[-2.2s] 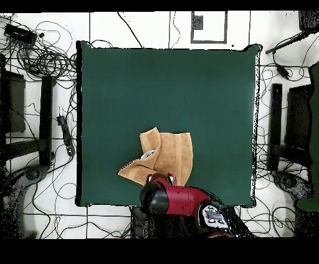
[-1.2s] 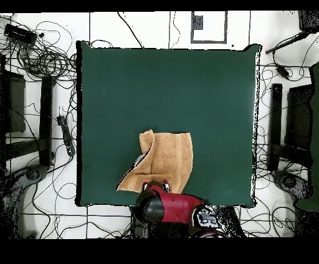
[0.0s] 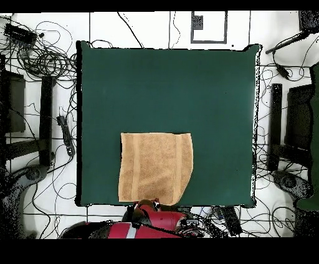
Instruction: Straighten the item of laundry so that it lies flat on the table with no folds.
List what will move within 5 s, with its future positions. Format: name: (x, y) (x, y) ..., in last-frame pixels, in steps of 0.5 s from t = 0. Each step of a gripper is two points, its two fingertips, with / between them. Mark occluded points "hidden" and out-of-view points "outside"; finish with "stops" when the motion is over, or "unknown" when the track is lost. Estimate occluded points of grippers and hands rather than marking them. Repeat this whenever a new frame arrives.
gripper: (145, 201)/(154, 200) (145, 201)/(154, 200) (150, 196)/(159, 196) (155, 190)/(164, 189) (156, 186)/(165, 186) (155, 185)/(165, 185) (152, 191)/(161, 190) stops

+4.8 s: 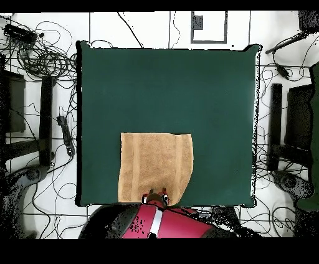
gripper: (153, 191)/(161, 190) (153, 191)/(162, 190) (156, 193)/(165, 192) (157, 194)/(166, 193) (157, 194)/(166, 193) (157, 194)/(166, 193) (158, 200)/(167, 198) (161, 194)/(170, 193) (162, 191)/(171, 190) (163, 187)/(172, 186) (166, 187)/(176, 187)

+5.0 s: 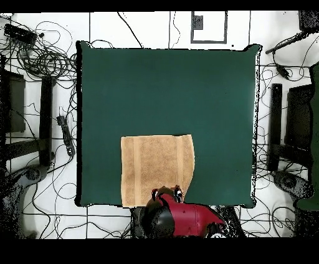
gripper: (166, 187)/(175, 186) (169, 188)/(179, 188) (169, 188)/(179, 188) (169, 189)/(179, 189) (166, 197)/(176, 196) (163, 209)/(173, 209) (162, 211)/(172, 211) (162, 202)/(172, 201) (164, 192)/(174, 192) (165, 192)/(175, 191) (166, 197)/(177, 197)

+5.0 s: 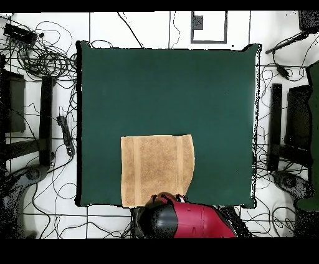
gripper: (166, 197)/(177, 197) (166, 197)/(176, 198) (165, 196)/(176, 196) (164, 191)/(175, 191) (166, 177)/(177, 177) (169, 161)/(179, 161) (171, 148)/(182, 148) (170, 139)/(181, 139) (174, 133)/(185, 133) (184, 127)/(195, 128) (186, 123)/(197, 124)

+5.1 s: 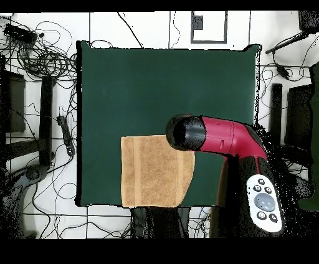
gripper: (185, 123)/(196, 123) (185, 124)/(196, 125) (181, 121)/(192, 121) (171, 117)/(182, 116) (165, 113)/(176, 112) (162, 110)/(173, 109) (153, 108)/(164, 107) (152, 107)/(163, 106) (157, 109)/(168, 109) (162, 118)/(173, 118) (162, 120)/(174, 120)

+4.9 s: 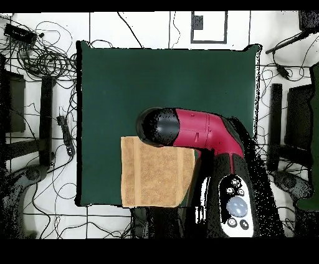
gripper: (162, 120)/(174, 120) (160, 120)/(171, 120) (151, 119)/(162, 119) (149, 120)/(160, 120) (152, 120)/(163, 120) (153, 120)/(164, 119) (153, 120)/(164, 119) (158, 121)/(169, 121) (160, 127)/(170, 127) (161, 134)/(171, 133) (162, 142)/(172, 142)

